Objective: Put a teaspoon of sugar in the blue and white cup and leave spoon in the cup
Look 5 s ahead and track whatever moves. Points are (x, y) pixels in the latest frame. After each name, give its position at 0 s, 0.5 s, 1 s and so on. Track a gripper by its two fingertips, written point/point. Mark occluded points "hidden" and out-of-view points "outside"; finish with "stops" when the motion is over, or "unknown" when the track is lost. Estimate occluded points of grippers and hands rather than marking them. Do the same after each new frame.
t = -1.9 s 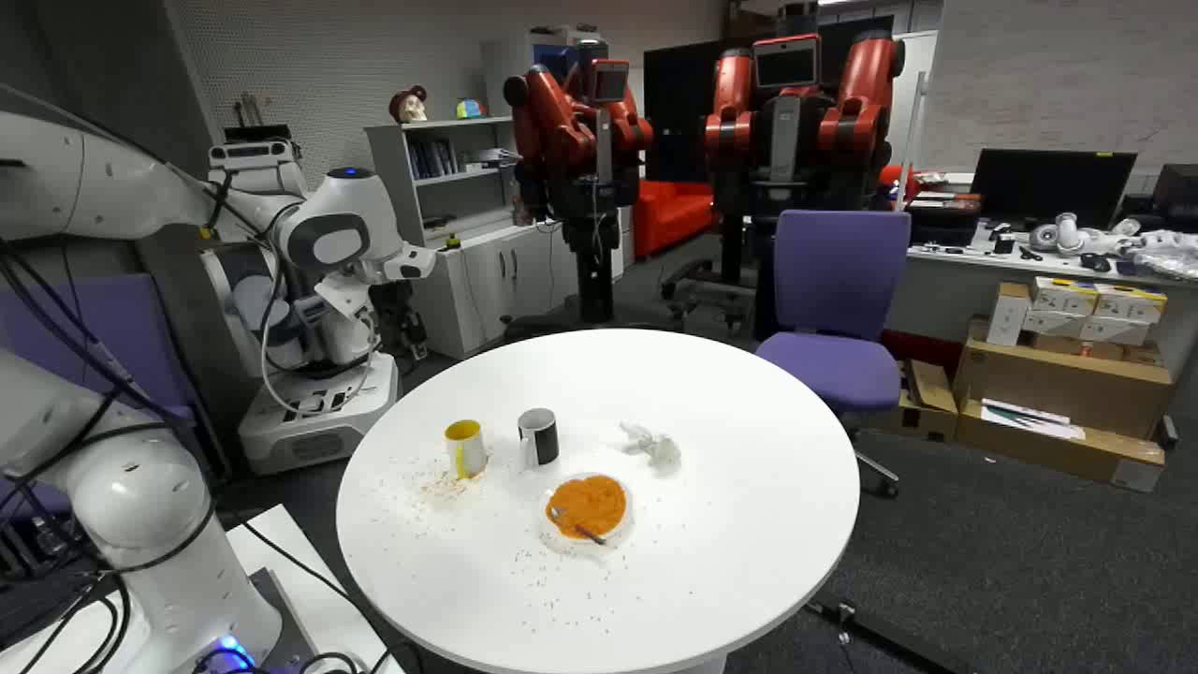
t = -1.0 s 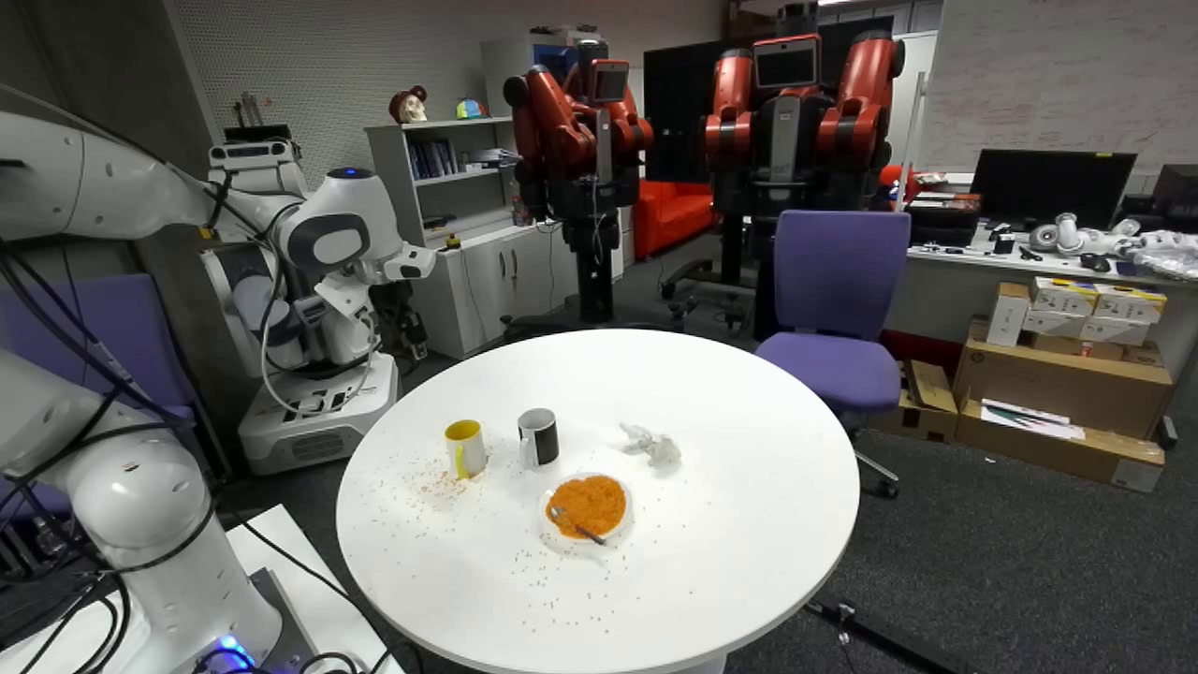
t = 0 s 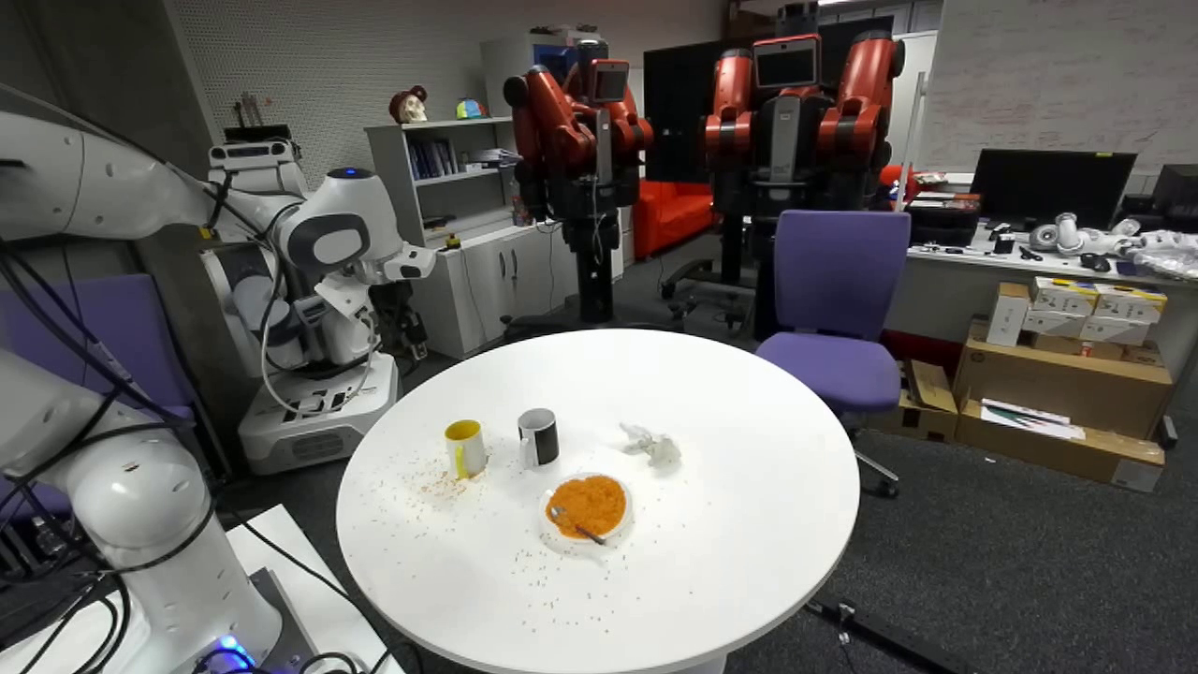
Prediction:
gripper: (422, 356)/(400, 339) (428, 358)/(404, 340) (453, 382)/(427, 357) (471, 415)/(445, 381) (495, 454)/(474, 411) (513, 451)/(491, 401) (518, 442)/(493, 393) (520, 458)/(495, 408) (548, 500)/(524, 449) (595, 517)/(570, 469) (605, 545)/(584, 494)

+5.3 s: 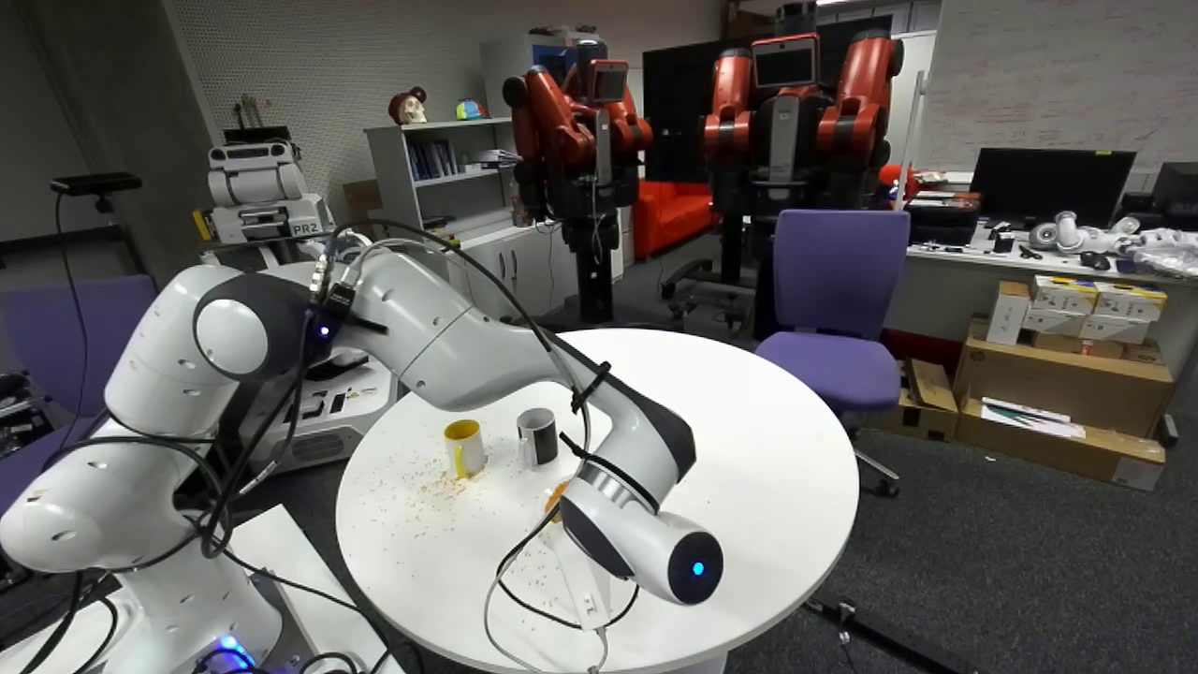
gripper: (602, 551)/(582, 501) (599, 548)/(580, 501) (602, 559)/(585, 511) (601, 562)/(585, 514) (597, 554)/(584, 511) (595, 560)/(582, 518) (595, 561)/(583, 521) (594, 553)/(585, 525) (604, 547)/(596, 520) stops

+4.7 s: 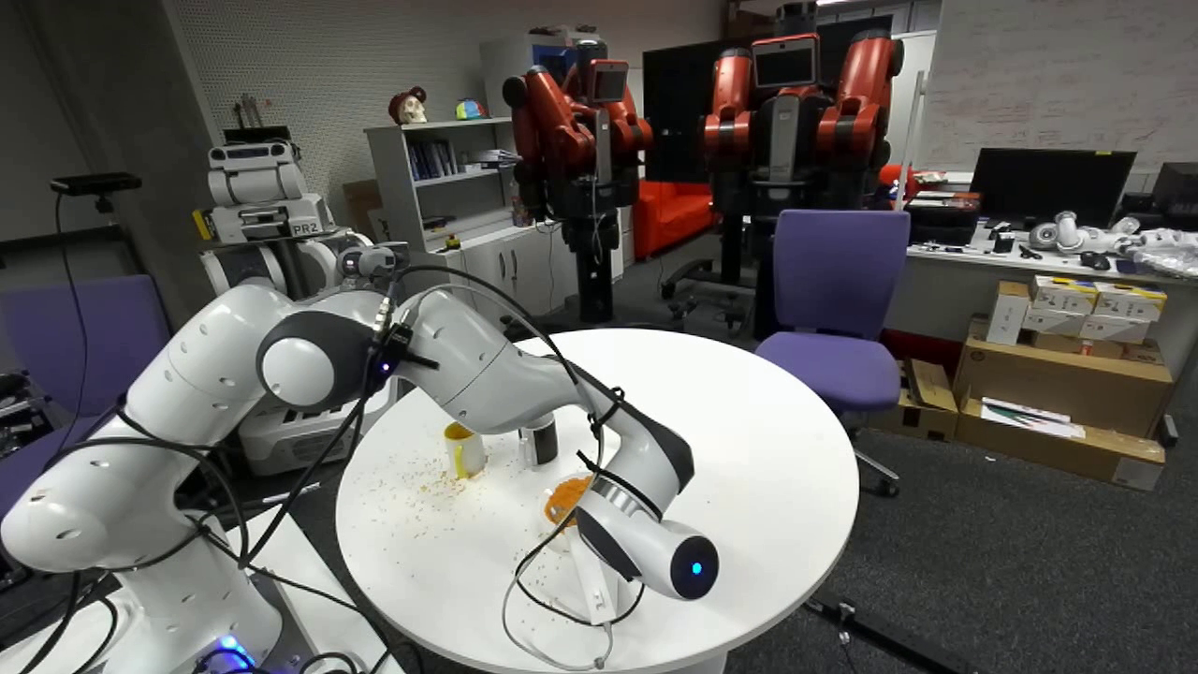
metal teaspoon: (578, 526) (578, 526) (578, 526) (578, 526) (578, 526) (580, 523) (582, 518) (591, 510) (602, 501) stops
gripper: (605, 548)/(597, 521) (605, 549)/(596, 521) (602, 549)/(594, 521) (598, 549)/(591, 525) (595, 543)/(592, 532) (594, 534)/(593, 531) (597, 524)/(596, 523) (613, 508)/(613, 507) (639, 510)/(638, 509) (624, 483)/(623, 481) (615, 482)/(615, 481)

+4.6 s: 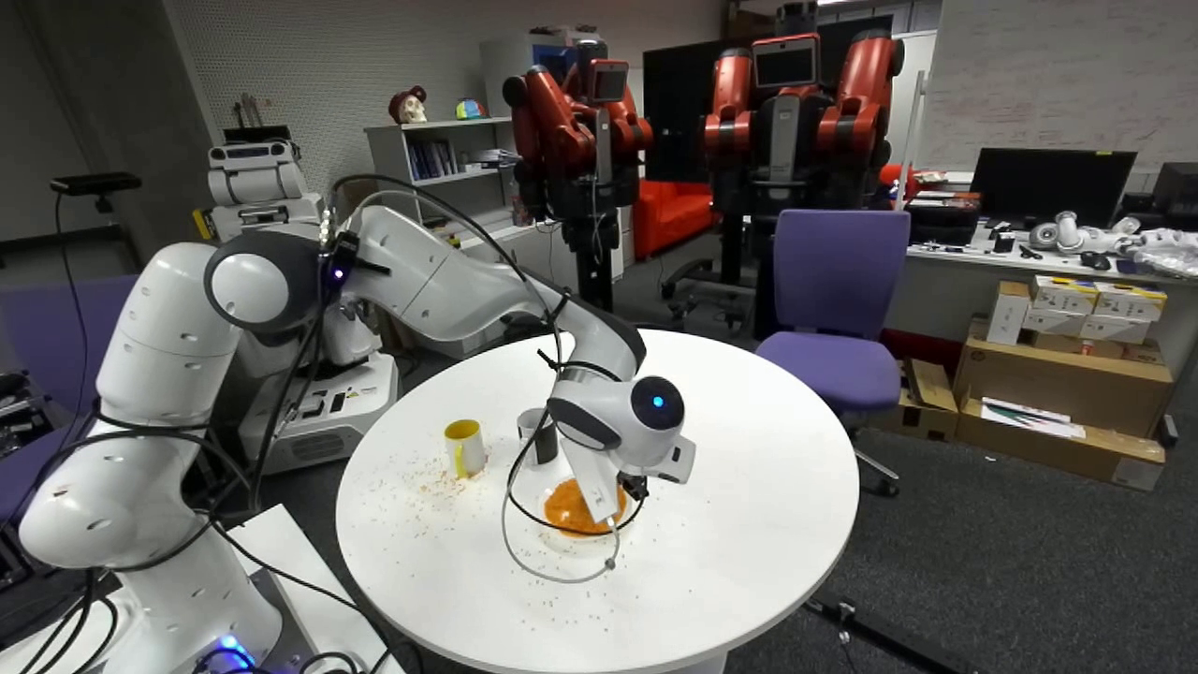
metal teaspoon: (616, 491) (604, 499) (593, 508) (585, 520) (578, 532) (580, 539) (587, 543) (594, 541) (599, 540) stops
gripper: (618, 483)/(617, 482) (618, 479)/(617, 478) (603, 495)/(603, 493) (604, 516)/(604, 515) (590, 527)/(590, 525) (586, 536)/(587, 534) (595, 539)/(595, 538) (602, 536)/(603, 535) stops

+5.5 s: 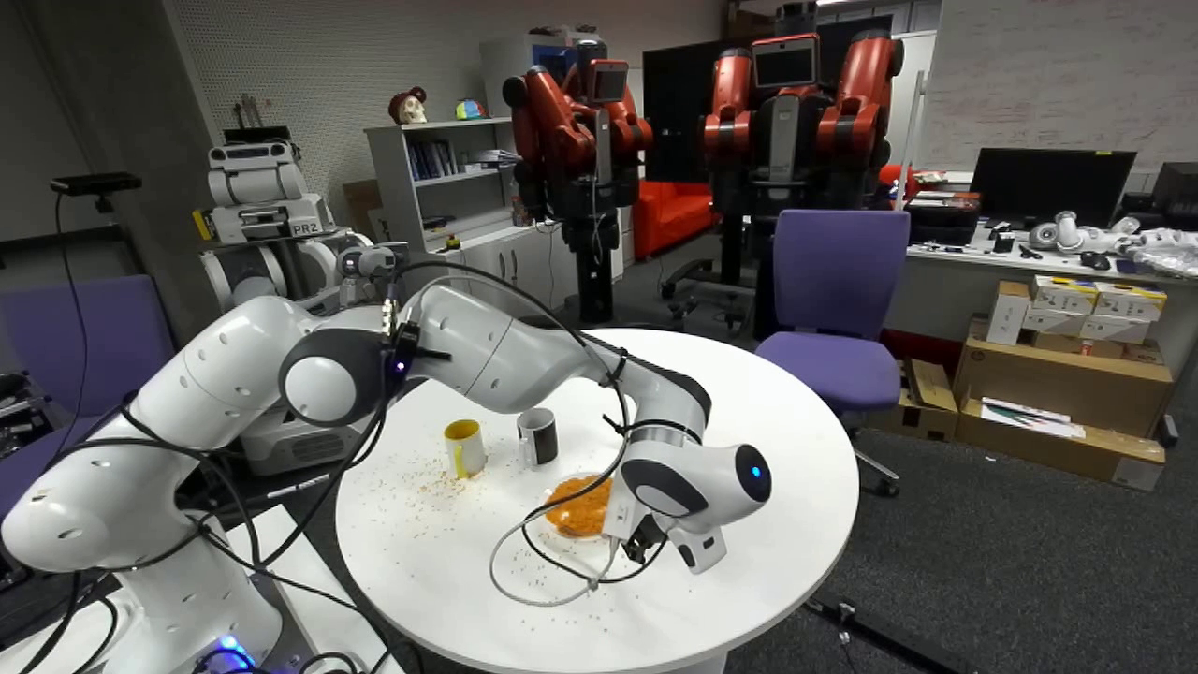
metal teaspoon: (610, 537) (616, 535) (621, 531) (627, 522) (629, 518) (629, 514) (629, 510) hidden hidden hidden hidden
gripper: (615, 540)/(616, 539) (624, 542)/(625, 540) (629, 538)/(629, 536) (637, 529)/(637, 528) (640, 525)/(640, 524) (638, 515)/(637, 514) (643, 510)/(643, 509) (642, 502)/(641, 501) (641, 498)/(641, 497) stops

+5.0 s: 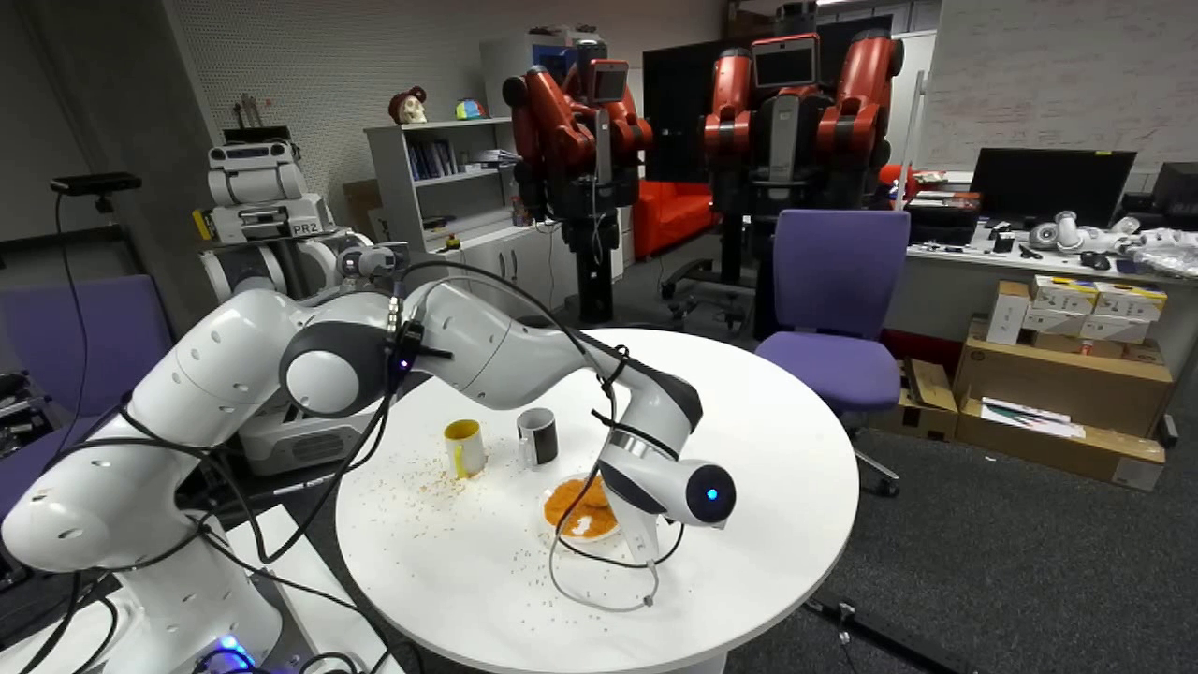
metal teaspoon: hidden hidden hidden hidden (606, 458) (612, 437) (614, 416) hidden hidden hidden (569, 393)
gripper: (647, 492)/(647, 490) (644, 485)/(644, 484) (635, 478)/(635, 477) (635, 467)/(634, 466) (636, 449)/(635, 448) (643, 427)/(643, 426) (642, 402)/(641, 400) (630, 385)/(630, 384) (622, 378)/(621, 377) (604, 378)/(604, 377) (593, 383)/(592, 382)

